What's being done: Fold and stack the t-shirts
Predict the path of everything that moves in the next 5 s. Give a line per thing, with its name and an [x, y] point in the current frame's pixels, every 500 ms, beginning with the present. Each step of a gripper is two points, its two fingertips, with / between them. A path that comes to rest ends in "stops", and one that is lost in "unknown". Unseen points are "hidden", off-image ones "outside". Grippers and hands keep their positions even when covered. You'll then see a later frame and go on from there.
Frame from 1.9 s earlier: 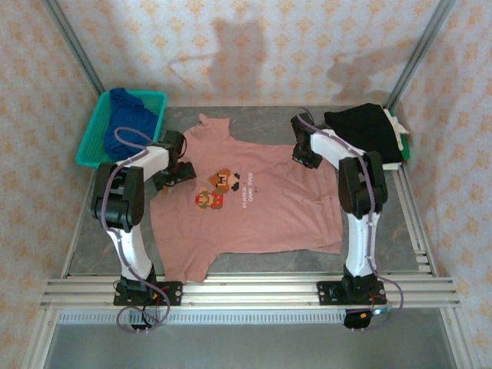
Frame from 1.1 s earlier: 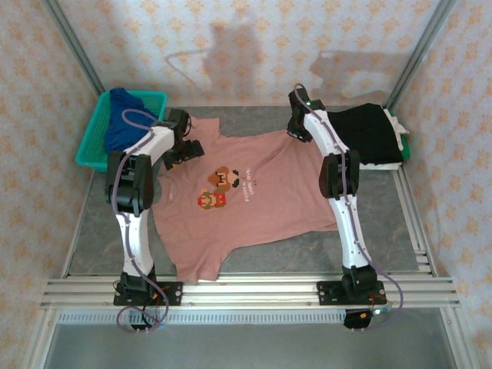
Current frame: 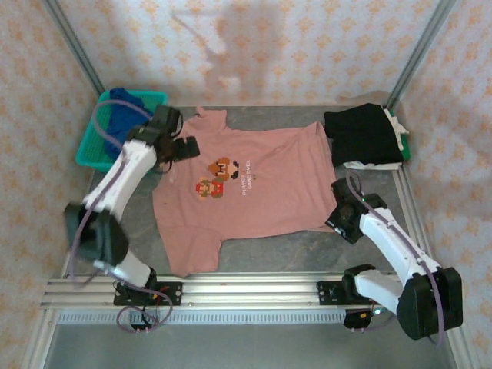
pink printed t-shirt: [240, 186] [240, 186] [240, 186] [240, 185] [243, 188] [243, 188] [243, 187] [246, 183] stops
robot's left gripper: [164, 159]/[192, 151] [165, 246]/[185, 241] [181, 258]/[186, 257] [180, 244]/[186, 243] [174, 263]/[189, 260] [186, 263]/[191, 262] [187, 254]/[187, 254] [178, 216]/[178, 216] [178, 208]/[178, 208] stops
robot's right gripper: [335, 225]/[347, 234] [330, 226]/[338, 233] [333, 223]/[333, 223] [342, 216]/[342, 216] [345, 214]/[353, 220] [332, 225]/[344, 233] [339, 230]/[339, 230] [343, 211]/[344, 211] [329, 227]/[337, 234] [328, 227]/[340, 240] [335, 228]/[345, 239]

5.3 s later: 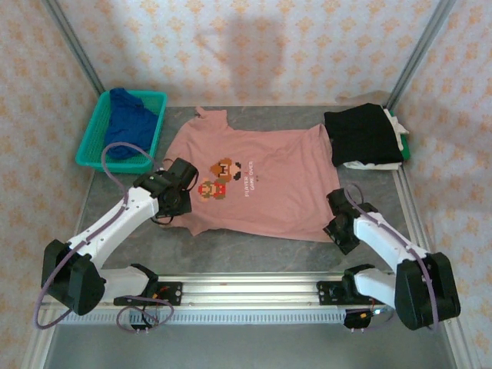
pink printed t-shirt: [248, 180] [247, 174] [246, 169] [246, 166] [246, 165] [246, 165] [245, 169] [245, 176] [247, 181] [248, 186] [248, 187]
robot's left gripper: [176, 208]/[176, 208] [174, 203]/[174, 203] [177, 175]/[177, 175] [172, 173]/[172, 173] [171, 163]/[186, 163] [166, 195]/[182, 193] [165, 203]/[177, 200] [158, 224]/[170, 220] [160, 202]/[176, 197] [178, 208]/[192, 205] [189, 206]/[189, 206]
robot's right gripper: [333, 235]/[343, 246] [338, 224]/[338, 224] [328, 182]/[328, 182] [327, 174]/[327, 174] [326, 163]/[334, 168] [302, 181]/[307, 183] [306, 190]/[310, 192] [312, 212]/[316, 214] [313, 195]/[316, 197] [313, 175]/[318, 178] [316, 179]/[321, 182]

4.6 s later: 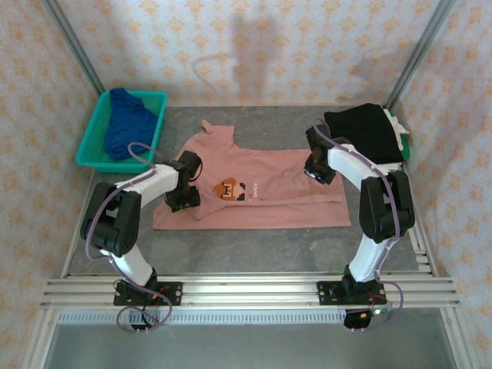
robot's left gripper: [181, 208]/[192, 206] [189, 204]/[189, 204] [198, 168]/[199, 168] [191, 158]/[207, 157] [164, 210]/[177, 206] [160, 217]/[171, 213] [157, 217]/[169, 212] [157, 217]/[168, 212] [157, 218]/[166, 214] [151, 220]/[165, 215] [171, 205]/[186, 200]
robot's right gripper: [314, 176]/[319, 178] [316, 179]/[321, 182] [318, 180]/[323, 183] [299, 194]/[305, 195] [225, 176]/[236, 175] [205, 180]/[215, 178] [196, 183]/[208, 180] [201, 182]/[204, 181] [208, 177]/[209, 176] [232, 167]/[240, 165] [285, 204]/[293, 203]

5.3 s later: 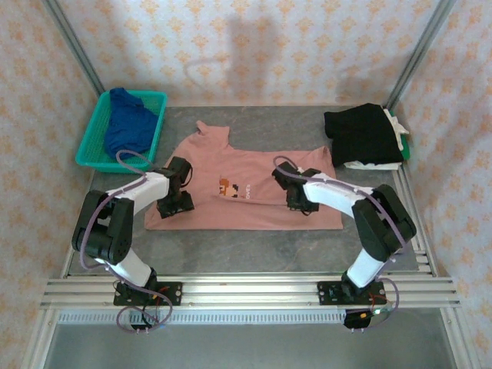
pink printed t-shirt: [241, 188] [241, 188] [241, 188] [241, 190] [241, 195] stops
robot's left gripper: [170, 214]/[186, 209] [170, 214]/[185, 209] [170, 213]/[185, 209] [169, 212]/[185, 209] [165, 222]/[182, 217] [161, 223]/[180, 215] [166, 188]/[183, 184] [176, 183]/[184, 181] [181, 179]/[181, 179] [177, 175]/[177, 175] [172, 182]/[184, 180]
robot's right gripper: [302, 204]/[308, 205] [307, 194]/[313, 195] [307, 205]/[312, 206] [303, 182]/[307, 184] [311, 212]/[317, 214] [315, 207]/[322, 210] [323, 197]/[333, 202] [324, 198]/[331, 200] [328, 197]/[328, 197] [332, 197]/[332, 197] [329, 200]/[329, 200]

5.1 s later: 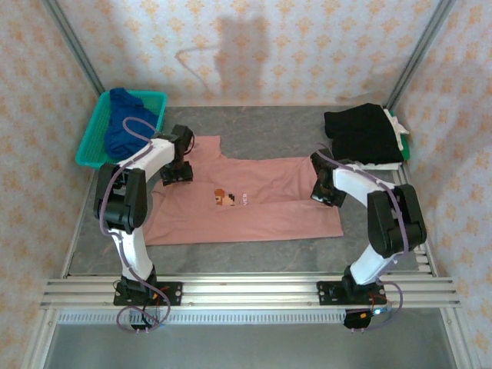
robot's left gripper: [171, 183]/[184, 181] [172, 182]/[176, 181] [166, 174]/[166, 174] [154, 191]/[154, 191] [151, 201]/[151, 201] [141, 218]/[141, 218] [155, 212]/[155, 212] [154, 197]/[154, 197] [140, 220]/[140, 220] [146, 230]/[146, 230] [155, 225]/[155, 225]
robot's right gripper: [328, 201]/[328, 201] [329, 198]/[329, 198] [329, 193]/[329, 193] [339, 210]/[339, 210] [340, 208]/[340, 208] [342, 225]/[342, 225] [341, 216]/[341, 216] [335, 201]/[335, 201] [338, 223]/[338, 223] [342, 235]/[342, 235] [343, 215]/[343, 215]

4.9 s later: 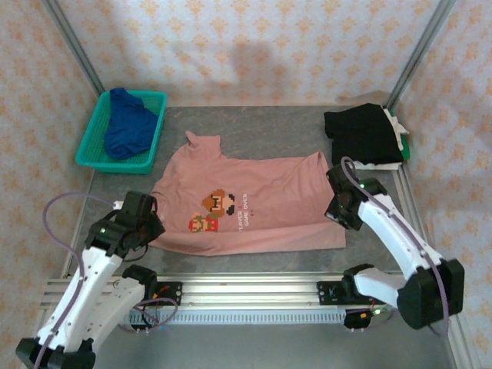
robot's left gripper: [153, 228]/[153, 228] [162, 204]/[162, 204] [159, 192]/[176, 188] [155, 221]/[174, 214] [166, 245]/[166, 245] [159, 243]/[165, 238] [182, 196]/[197, 190] [186, 198]/[193, 195] [188, 204]/[189, 203] [215, 174]/[221, 175] [175, 189]/[196, 187]
robot's right gripper: [342, 220]/[342, 220] [340, 212]/[340, 212] [336, 207]/[337, 208] [291, 203]/[312, 207] [290, 228]/[307, 230] [289, 226]/[307, 229] [292, 217]/[310, 219] [301, 211]/[319, 215] [302, 212]/[320, 215] [302, 210]/[320, 212] [300, 209]/[317, 212]

